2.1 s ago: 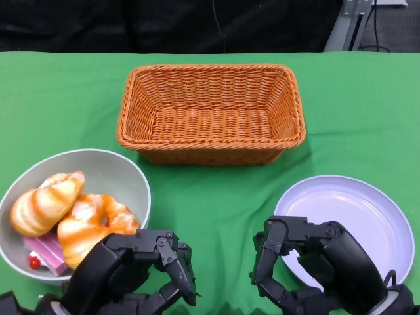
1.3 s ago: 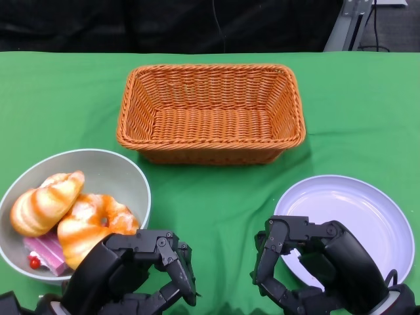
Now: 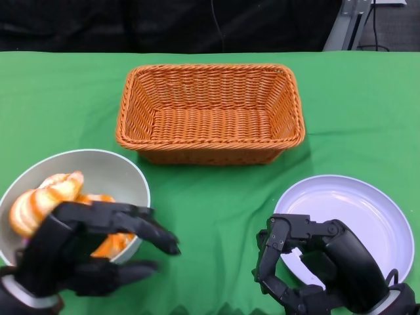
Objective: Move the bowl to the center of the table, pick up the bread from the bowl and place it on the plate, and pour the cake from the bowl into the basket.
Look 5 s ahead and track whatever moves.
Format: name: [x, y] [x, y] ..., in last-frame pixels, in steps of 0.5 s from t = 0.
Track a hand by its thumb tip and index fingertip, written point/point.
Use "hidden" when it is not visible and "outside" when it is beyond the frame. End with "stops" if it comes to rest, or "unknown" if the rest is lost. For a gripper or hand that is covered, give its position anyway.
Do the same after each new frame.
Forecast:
gray bowl: [74, 217] [74, 217] [74, 217] [74, 217] [74, 217] [74, 217] [77, 215] [92, 213] [121, 215] [153, 222] [184, 227]
ring-shaped bread: [47, 203] [47, 203] [47, 203] [47, 203] [47, 203] [48, 202] [58, 194] [77, 191] [104, 194] [134, 201] [163, 204]
ring-shaped bread: [97, 232] [97, 232] [97, 232] [97, 232] [97, 232] [97, 232] [103, 227] [121, 223] [150, 225] [181, 233] [209, 241]
pink cake slice with cherry: [47, 253] [47, 253] [47, 253] [47, 253] [47, 253] [48, 252] [52, 247] [69, 246] [98, 249] [128, 257] [154, 259]
chocolate cake slice: hidden hidden hidden hidden hidden hidden hidden [85, 232] [115, 236] [146, 243] [172, 245]
left robot hand: [157, 267]/[179, 252] [82, 209]/[93, 140] [50, 177]/[33, 102] [25, 166]/[3, 99] [19, 177]/[0, 126] [28, 187]/[2, 148] [36, 178]/[10, 144] [55, 177]/[29, 144] [84, 184]/[63, 150] [115, 192]/[96, 157] [144, 193]/[125, 156]

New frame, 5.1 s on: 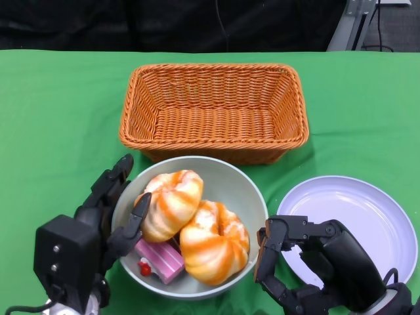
gray bowl: [190, 228] [200, 230] stops
ring-shaped bread: [169, 205] [179, 207] [178, 207] [178, 207] [178, 207] [178, 207] [178, 207] [178, 207] [176, 208] stops
ring-shaped bread: [214, 242] [224, 245] [223, 244] [223, 244] [223, 244] [223, 244] [223, 244] [224, 244] [224, 244] [224, 247] [223, 250]
pink cake slice with cherry: [159, 259] [169, 262] stops
chocolate cake slice: [177, 245] [188, 247] stops
left robot hand: [150, 193]/[131, 155] [156, 196]/[136, 152] [136, 183]/[119, 138] [104, 170]/[102, 138] [89, 188]/[101, 177] [91, 190]/[104, 182] [99, 190]/[113, 183] [104, 189]/[116, 181] [107, 187]/[117, 179] [108, 187]/[118, 178] [101, 180]/[110, 171]
right robot hand: [262, 276]/[257, 282] [261, 275]/[256, 281] [261, 273]/[256, 278] [261, 264]/[254, 265] [260, 245]/[247, 238] [245, 238]/[215, 189] [231, 224]/[195, 167] [224, 213]/[189, 164] [219, 207]/[185, 162] [213, 205]/[181, 165] [207, 211]/[175, 172]

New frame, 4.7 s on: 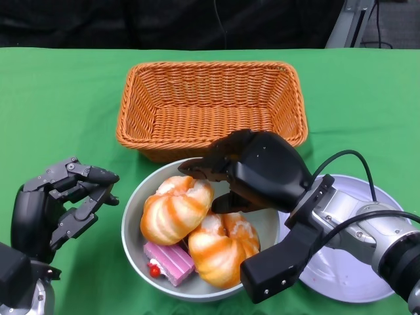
gray bowl: [200, 229] [200, 229] [200, 229] [197, 237] [195, 245] [193, 244] [191, 242] stops
ring-shaped bread: [177, 210] [176, 211] [178, 212] [173, 216] [169, 220] [171, 215] [177, 210] [187, 203] [188, 179] [193, 159] [225, 154]
ring-shaped bread: [224, 249] [222, 251] [223, 252] [220, 260] [217, 268] [213, 267] [211, 266] [215, 262] stops
pink cake slice with cherry: [169, 261] [168, 262] [169, 263] [164, 269] [160, 275] [157, 271] [154, 266] [156, 263] stops
chocolate cake slice: [188, 247] [188, 247] [188, 248] [184, 255] [181, 261] [178, 259] [176, 255] [178, 252] stops
left robot hand: [110, 186]/[119, 178] [95, 175]/[104, 166] [77, 167]/[87, 157] [81, 168]/[92, 159] [85, 170]/[97, 160] [89, 172]/[102, 162] [93, 175]/[105, 165] [93, 176]/[106, 167] [94, 179]/[107, 169] stops
right robot hand: [211, 207]/[178, 168] [204, 213]/[173, 175] [203, 214]/[172, 183] [201, 216]/[171, 194] [199, 218]/[171, 205] [199, 210]/[173, 197] [202, 200]/[177, 186] [211, 188]/[185, 172] [215, 171]/[186, 158] [220, 156]/[191, 141] [258, 158]/[228, 139]

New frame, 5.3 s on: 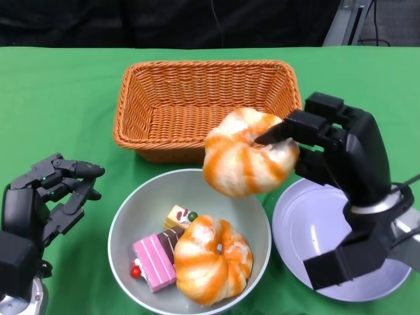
ring-shaped bread: [249, 153] [283, 170] [310, 194] [327, 209] [321, 222] [316, 231] [314, 238] [320, 242] [334, 253] [339, 260] [339, 260]
left robot hand: [92, 180]/[104, 171] [91, 181]/[102, 173] [88, 181]/[99, 173] [87, 182]/[98, 173] [86, 182]/[98, 173] [86, 182]/[97, 173] [85, 183]/[96, 174] [83, 184]/[94, 175] [82, 185]/[94, 176] [83, 185]/[94, 177] [85, 187]/[97, 178]
right robot hand: [285, 161]/[255, 140] [317, 183]/[289, 162] [337, 209]/[313, 187] [351, 223]/[330, 201] [344, 234]/[321, 214] [335, 246]/[311, 206] [328, 258]/[304, 196] [336, 268]/[307, 199] [357, 262]/[319, 196] [337, 232]/[304, 164] [287, 214]/[258, 144]

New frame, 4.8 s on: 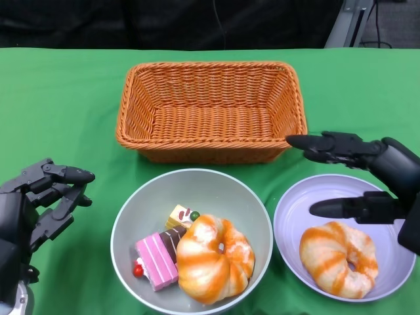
gray bowl: [191, 242] [191, 242] [191, 242] [191, 242] [191, 242] [191, 242] [191, 242] [191, 242] [190, 240] [188, 235] [186, 229]
ring-shaped bread: [215, 259] [215, 259] [215, 259] [215, 259] [215, 259] [213, 258] [211, 257] [208, 257] [205, 253] [202, 228] [198, 203]
pink cake slice with cherry: [156, 262] [156, 262] [156, 262] [156, 262] [156, 262] [156, 262] [155, 262] [154, 262] [152, 254] [151, 250] [150, 247]
chocolate cake slice: [178, 251] [178, 251] [178, 251] [178, 251] [178, 251] [178, 251] [178, 251] [177, 251] [177, 247] [175, 242] [174, 236]
yellow cake slice: [187, 224] [187, 224] [187, 224] [187, 224] [187, 224] [187, 224] [187, 225] [186, 226] [189, 222] [187, 217] [184, 212]
salmon-colored cake slice: hidden hidden hidden hidden [202, 276] [202, 276] [202, 276] [202, 277] [201, 278] [202, 269] [203, 260]
left robot hand: [83, 186]/[95, 177] [89, 190]/[100, 181] [90, 192]/[102, 183] [92, 190]/[101, 182] [91, 189]/[99, 180] [94, 187]/[103, 179] [93, 186]/[105, 178] [89, 188]/[105, 179] [91, 189]/[108, 180] stops
right robot hand: [310, 209]/[285, 139] [253, 220]/[217, 152] [228, 242]/[178, 180] [222, 264]/[171, 205] [220, 284]/[169, 230] [219, 295]/[166, 241] [210, 297]/[162, 249] [196, 295]/[158, 256] [186, 286]/[159, 255] [188, 261]/[162, 235] [189, 236]/[165, 215]

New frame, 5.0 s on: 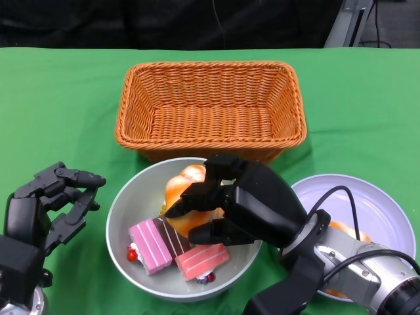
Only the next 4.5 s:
ring-shaped bread: [198, 203] [209, 191] [242, 180] [282, 187] [312, 206] [324, 220] [333, 226] [350, 226] [357, 227] [355, 225]
left robot hand: [94, 189]/[106, 181] [93, 189]/[105, 181] [90, 190]/[103, 182] [87, 191]/[100, 183] [85, 192]/[98, 184] stops
right robot hand: [189, 236]/[165, 215] [199, 225]/[178, 202] [231, 211]/[212, 185] [268, 212]/[253, 183] [296, 225]/[284, 197] [308, 234]/[298, 207] [316, 233]/[309, 206] [331, 222]/[326, 195] [340, 216]/[335, 190] [340, 211]/[333, 187]

